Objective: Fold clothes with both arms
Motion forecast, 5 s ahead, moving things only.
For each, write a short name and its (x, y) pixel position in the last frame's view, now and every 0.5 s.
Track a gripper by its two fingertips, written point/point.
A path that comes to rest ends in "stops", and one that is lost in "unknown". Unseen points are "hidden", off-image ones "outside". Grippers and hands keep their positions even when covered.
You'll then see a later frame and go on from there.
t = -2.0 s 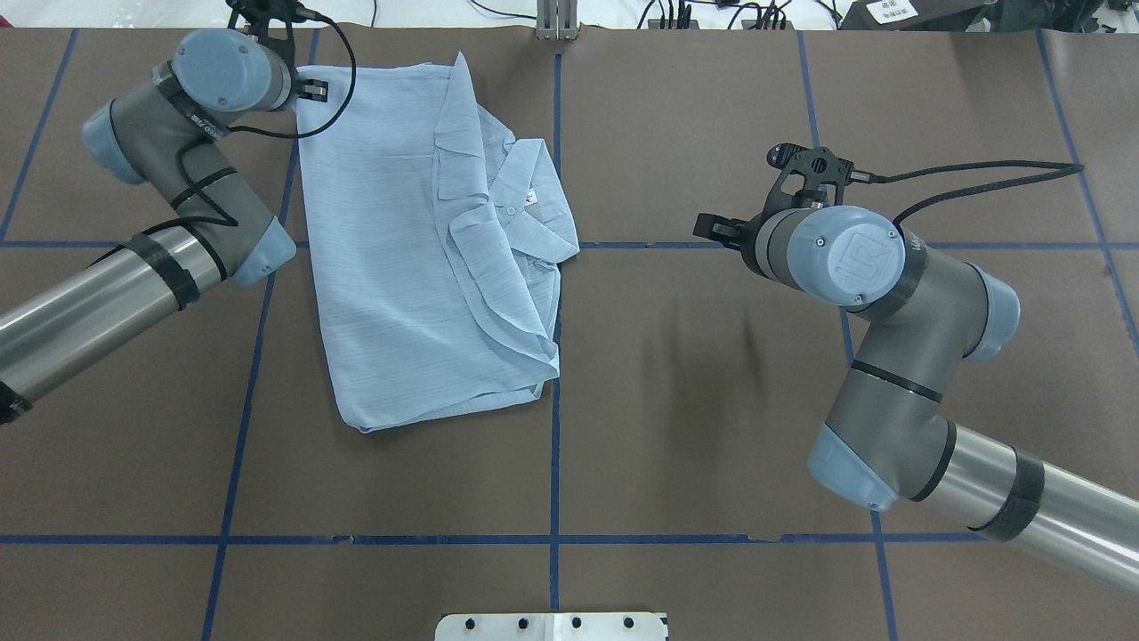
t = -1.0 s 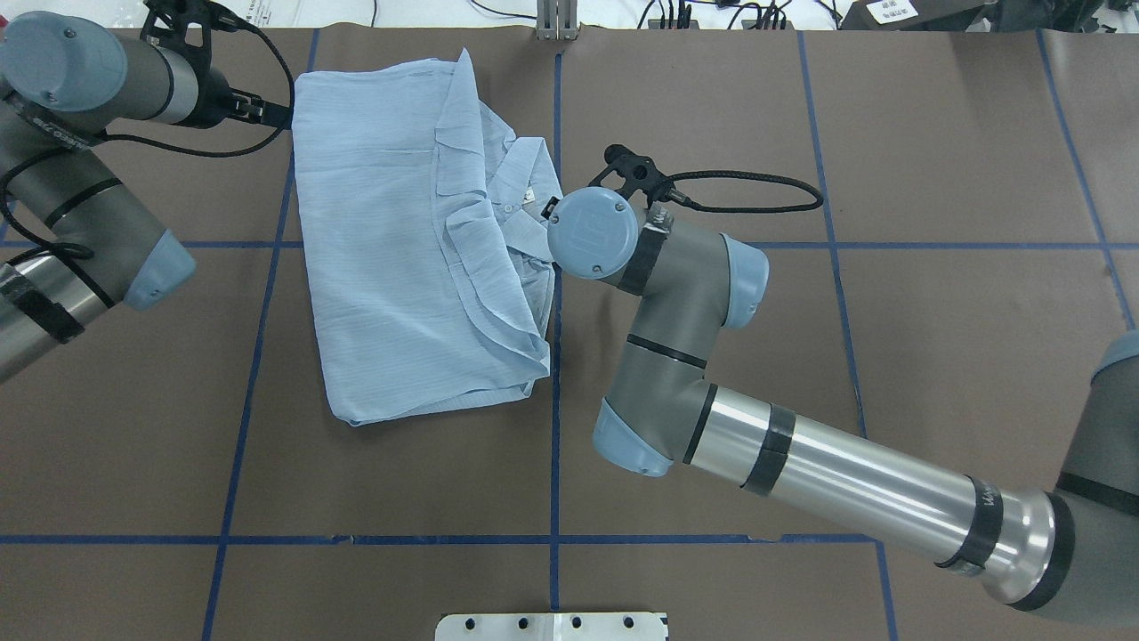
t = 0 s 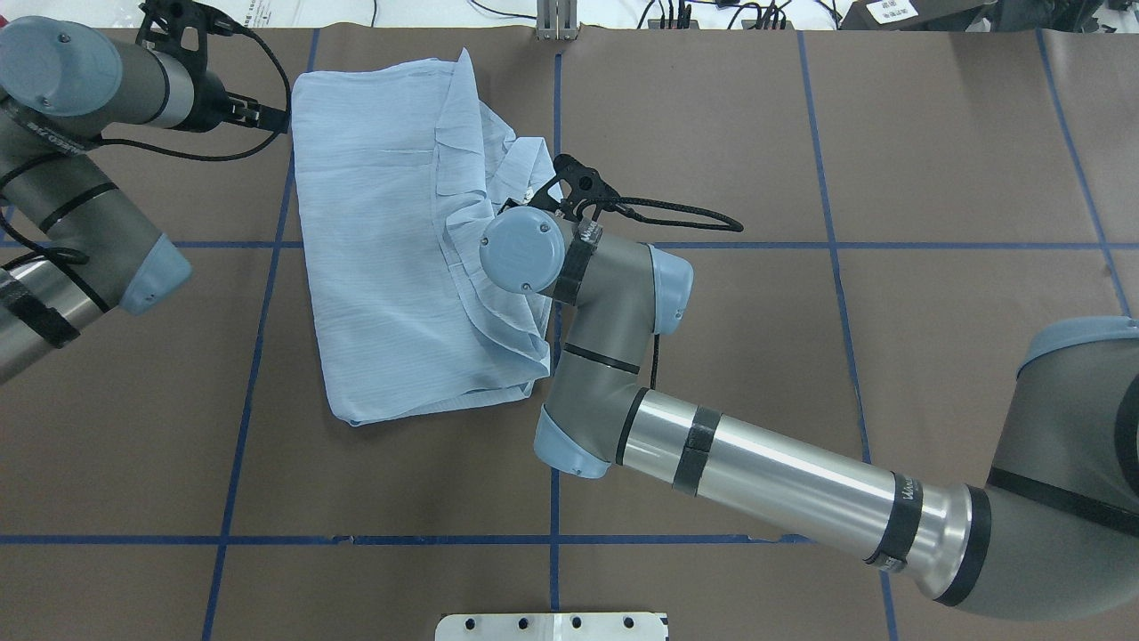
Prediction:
light blue shirt: (425, 242) (425, 242) (425, 242) (464, 263) (525, 291) (539, 296) stops
robot's right gripper: (539, 226)/(574, 252) (540, 232)/(569, 254) (553, 243)/(554, 244) (601, 269)/(601, 270) (679, 304)/(680, 304) (662, 295)/(694, 305) (600, 336)/(667, 335) (588, 409)/(641, 389) (590, 417)/(619, 403) (601, 410)/(603, 409) (612, 396)/(612, 396)

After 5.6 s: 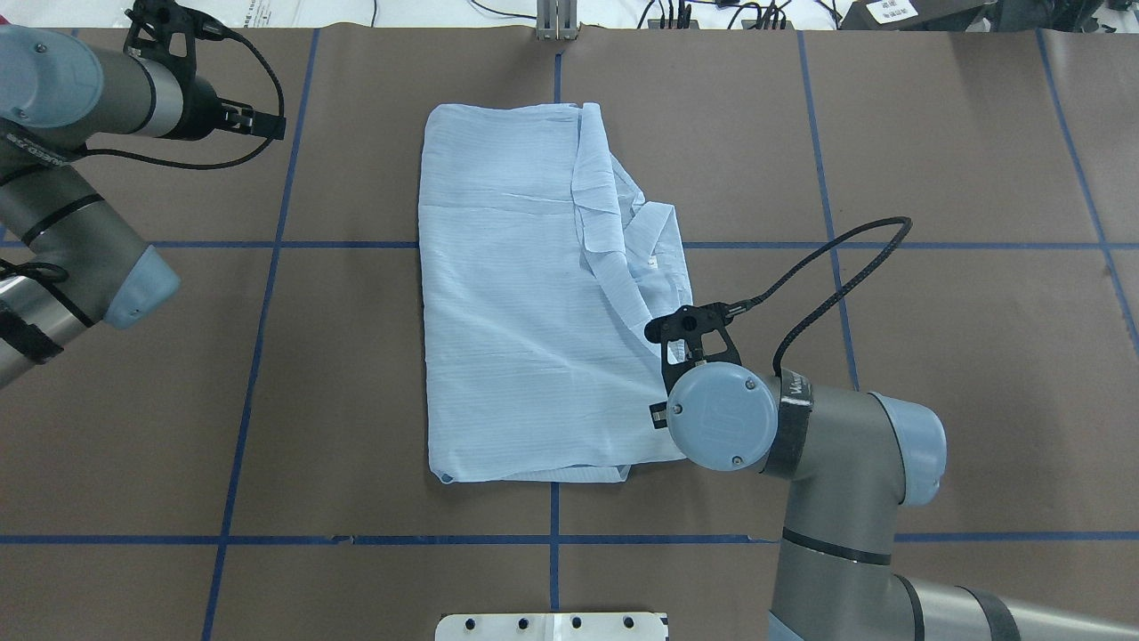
robot's left gripper: (220, 111)/(282, 128) (221, 112)/(283, 129) (229, 117)/(290, 134) (281, 173)/(339, 180) (352, 299)/(412, 299) (389, 381)/(452, 383) (406, 424)/(470, 428) (418, 441)/(471, 445) (442, 443)/(444, 443) (427, 446)/(428, 446) (430, 446)/(430, 446)
robot's right gripper: (702, 400)/(702, 400) (702, 414)/(703, 414) (649, 347)/(697, 345) (641, 289)/(712, 302) (682, 284)/(752, 299) (699, 292)/(767, 306) (700, 292)/(768, 307) (700, 293)/(768, 308) (699, 293)/(766, 308) (686, 313)/(753, 333) (624, 405)/(677, 443)

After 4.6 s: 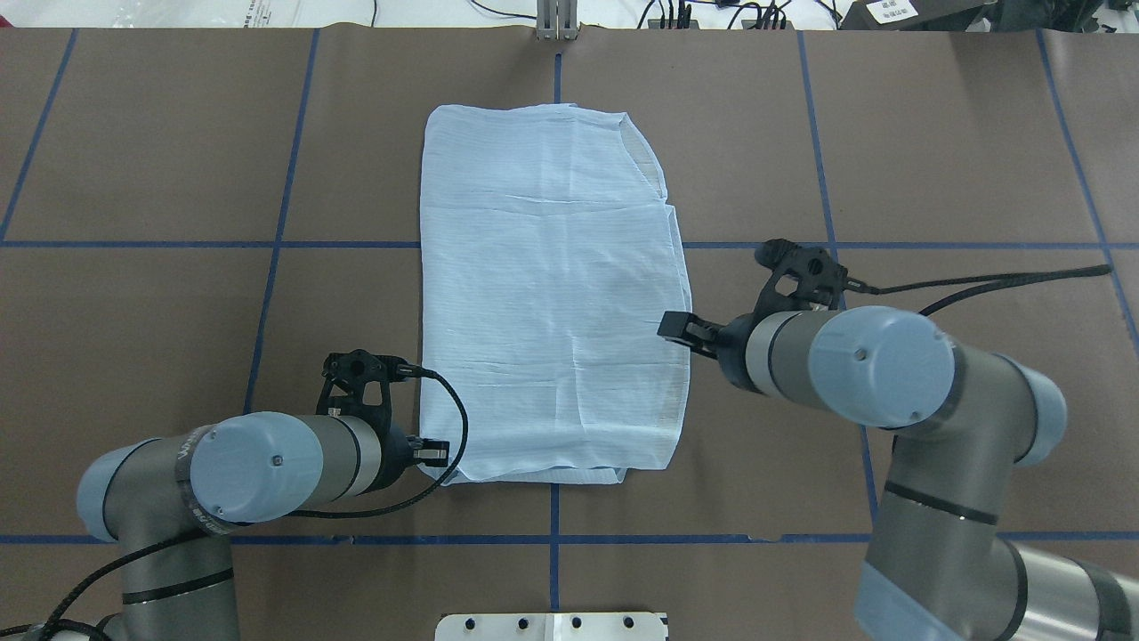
light blue shirt: (553, 297) (553, 297) (553, 297) (553, 297) (553, 297) (553, 296) (551, 305) (544, 349) (538, 374) (532, 352) (529, 335)
robot's left gripper: (428, 446)/(428, 446) (430, 446)/(431, 446) (432, 441)/(433, 441) (433, 439)/(433, 439) (433, 438)/(433, 438) (434, 438)/(434, 438) (444, 447)/(444, 447) (431, 487)/(431, 487) (423, 475)/(423, 475) (424, 354)/(424, 354) (410, 268)/(411, 268)
robot's right gripper: (673, 332)/(738, 357) (617, 423)/(666, 463) (599, 440)/(643, 480) (588, 452)/(629, 493) (577, 449)/(610, 484) (595, 456)/(596, 457) (612, 432)/(612, 432) (662, 482)/(662, 482) (631, 429)/(632, 430) (586, 324)/(587, 324) (560, 262)/(561, 263)

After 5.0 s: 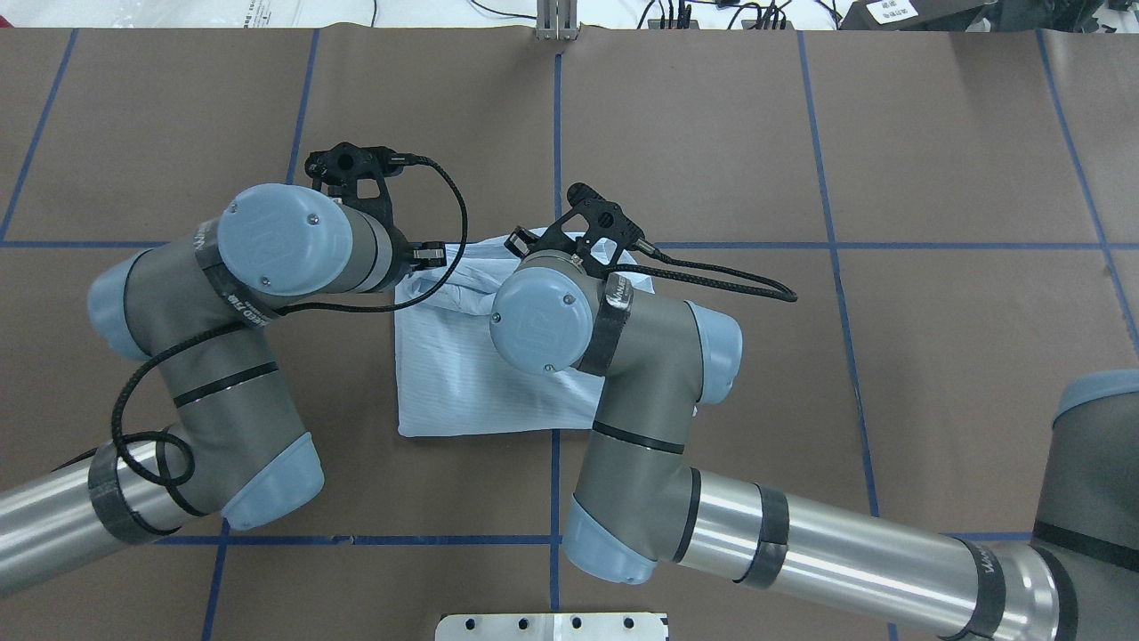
robot's left gripper: (411, 264)/(412, 264) (419, 239)/(420, 239) (411, 229)/(427, 228) (379, 217)/(444, 221) (393, 255)/(456, 262) (397, 269)/(458, 281) (381, 227)/(442, 237) (363, 167)/(423, 175) (356, 162)/(417, 172) (276, 167)/(342, 190) (46, 172)/(113, 214)
robot's right gripper: (560, 259)/(560, 260) (559, 242)/(560, 242) (548, 213)/(574, 230) (536, 195)/(594, 226) (577, 199)/(639, 224) (584, 199)/(647, 224) (587, 201)/(648, 225) (589, 206)/(651, 230) (591, 205)/(653, 230) (672, 197)/(738, 216) (902, 164)/(976, 159)

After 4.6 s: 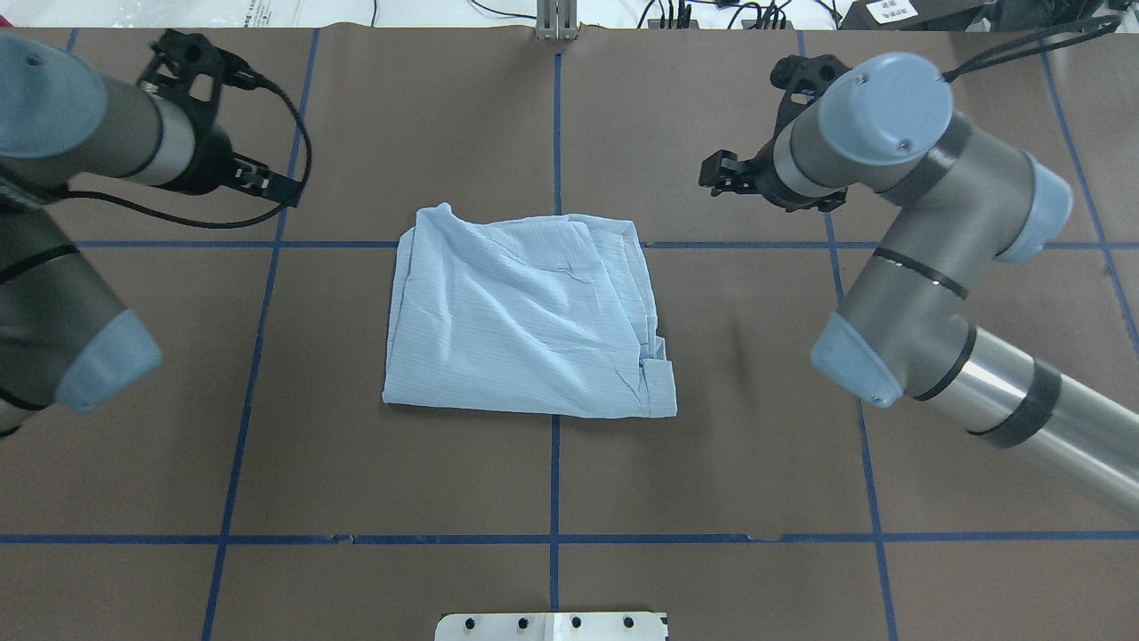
robot's left gripper: (229, 166)/(296, 194) outside/(48, 217) outside outside outside outside outside outside outside outside outside
robot's right gripper: (718, 190)/(786, 204) (985, 162)/(1061, 152) outside outside outside outside outside outside stops

